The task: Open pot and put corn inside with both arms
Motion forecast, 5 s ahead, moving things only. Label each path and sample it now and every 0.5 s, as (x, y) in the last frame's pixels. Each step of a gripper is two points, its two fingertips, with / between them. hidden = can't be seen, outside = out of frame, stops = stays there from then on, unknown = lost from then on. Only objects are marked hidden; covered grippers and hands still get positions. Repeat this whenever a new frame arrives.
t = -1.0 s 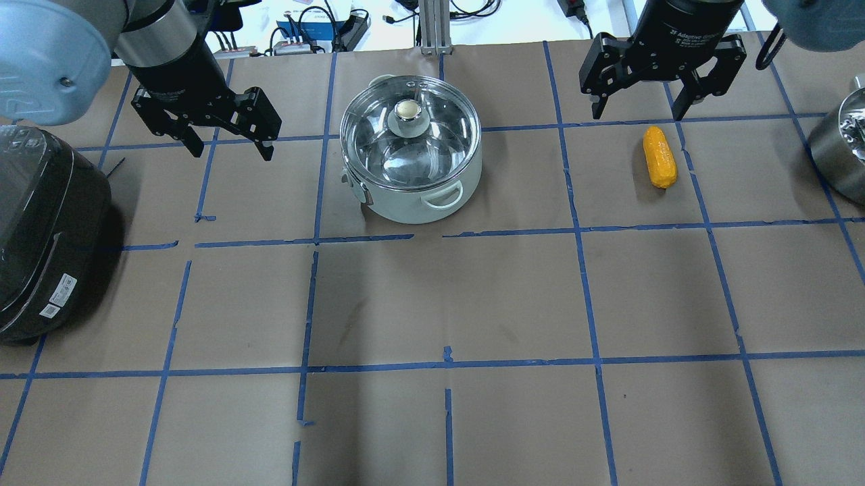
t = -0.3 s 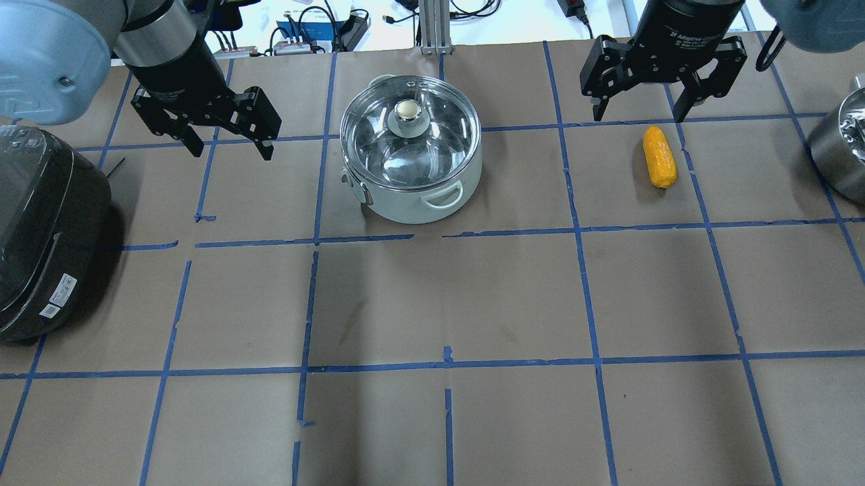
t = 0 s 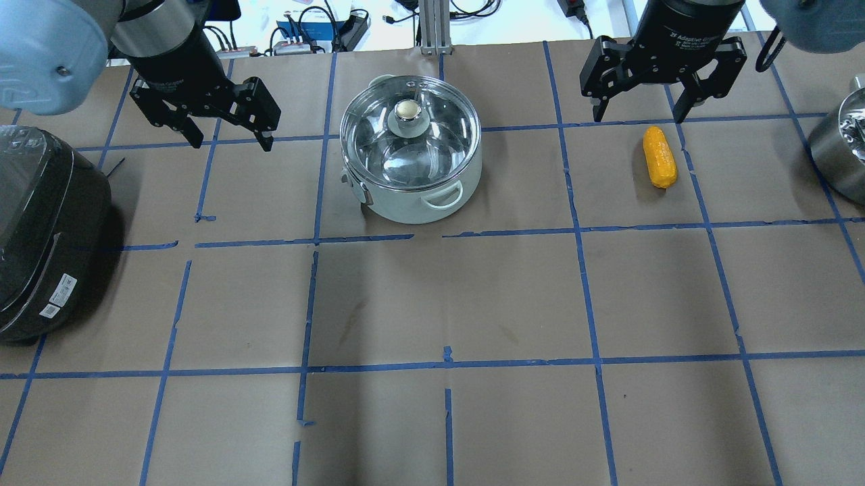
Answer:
glass pot lid: (409, 132) (409, 132) (409, 132) (409, 132) (409, 132) (409, 132) (409, 132) (414, 135) (353, 131) (276, 126) (230, 133)
yellow corn cob: (660, 157) (660, 157) (660, 157) (660, 157) (657, 158) (666, 140) (673, 106) (634, 101) (567, 102) (494, 102) (435, 114)
robot's left gripper: (204, 143)/(268, 145) (251, 92)/(309, 90) (319, 80)/(370, 76) (359, 81)/(408, 78) (377, 92)/(427, 90) (388, 108)/(439, 106) (389, 112)/(438, 109) (400, 114)/(427, 113) (376, 95)/(406, 93) (249, 74)/(281, 70) (203, 117)/(231, 113)
robot's right gripper: (598, 116)/(671, 118) (593, 113)/(661, 113) (623, 109)/(678, 106) (632, 134)/(675, 132) (635, 158)/(667, 157) (648, 145)/(668, 144) (655, 105)/(678, 103) (611, 95)/(638, 92) (586, 97)/(614, 95) (491, 86)/(517, 85) (416, 112)/(439, 111)

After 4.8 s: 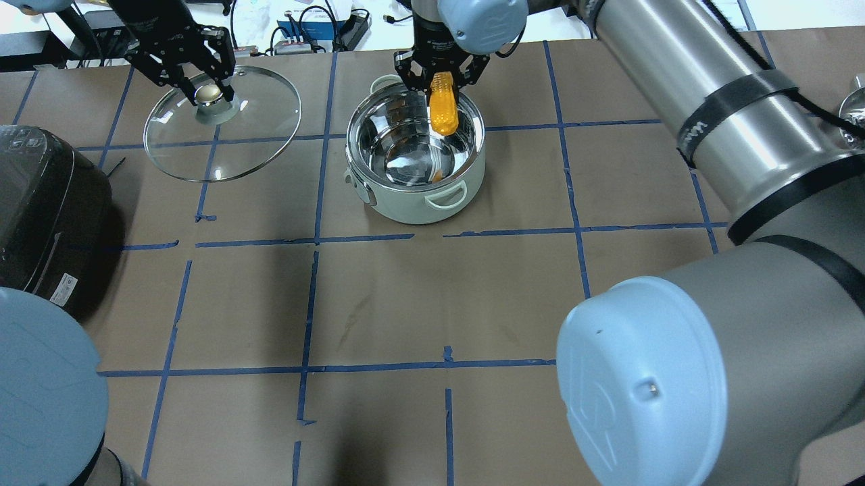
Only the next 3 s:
glass pot lid: (223, 123) (245, 156) (255, 168) (261, 175) stops
yellow corn cob: (443, 103) (418, 140) (417, 149) stops
robot's left gripper: (201, 103)/(230, 99) (225, 142)/(249, 139) (237, 154)/(260, 152) (225, 148)/(260, 145) (179, 136)/(231, 133) (146, 150)/(209, 147) (179, 157)/(242, 159)
robot's right gripper: (430, 102)/(454, 100) (405, 139)/(426, 137) (399, 149)/(433, 145) (407, 118)/(459, 113) (512, 90)/(574, 89) (581, 120)/(645, 123) (575, 109)/(646, 111)

